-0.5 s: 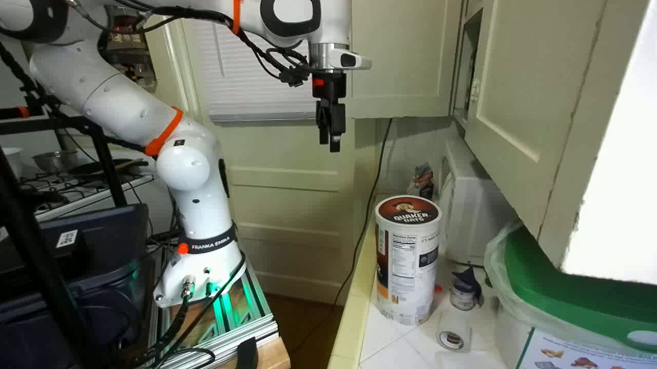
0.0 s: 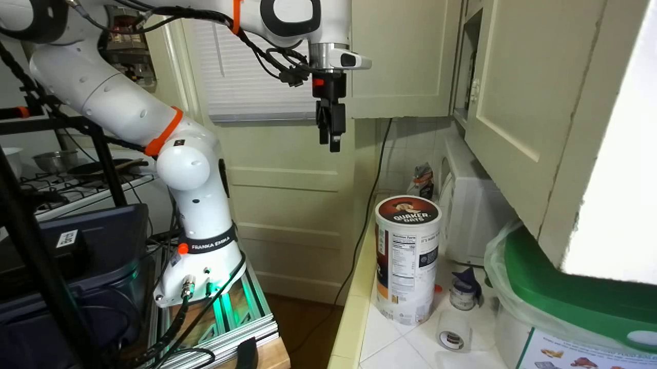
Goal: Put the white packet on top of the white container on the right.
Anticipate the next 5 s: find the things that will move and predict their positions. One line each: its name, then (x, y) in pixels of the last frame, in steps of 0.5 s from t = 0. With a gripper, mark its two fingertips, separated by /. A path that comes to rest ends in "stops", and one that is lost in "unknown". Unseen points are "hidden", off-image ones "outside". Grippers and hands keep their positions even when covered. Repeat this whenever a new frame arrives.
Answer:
gripper: (336, 153)/(325, 146) (347, 150)/(331, 144) (382, 158)/(358, 156) (398, 179)/(372, 175) (401, 179)/(375, 175) (408, 187)/(382, 184) (411, 197)/(390, 193) (414, 201)/(397, 199) (410, 204)/(409, 204) (410, 201)/(410, 200) (397, 159)/(397, 159)

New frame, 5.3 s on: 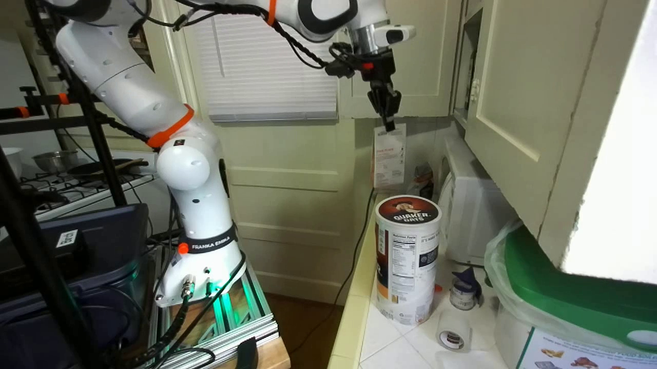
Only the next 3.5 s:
white packet: (389, 157) (404, 143) (415, 146) (415, 166) (410, 174) stops
gripper: (391, 132)/(391, 132) (406, 96)/(406, 96) (416, 117)/(416, 117) (417, 131)/(417, 131) (417, 139)/(421, 136) (417, 105)/(421, 103) (378, 92)/(371, 92) (367, 107)/(355, 104)

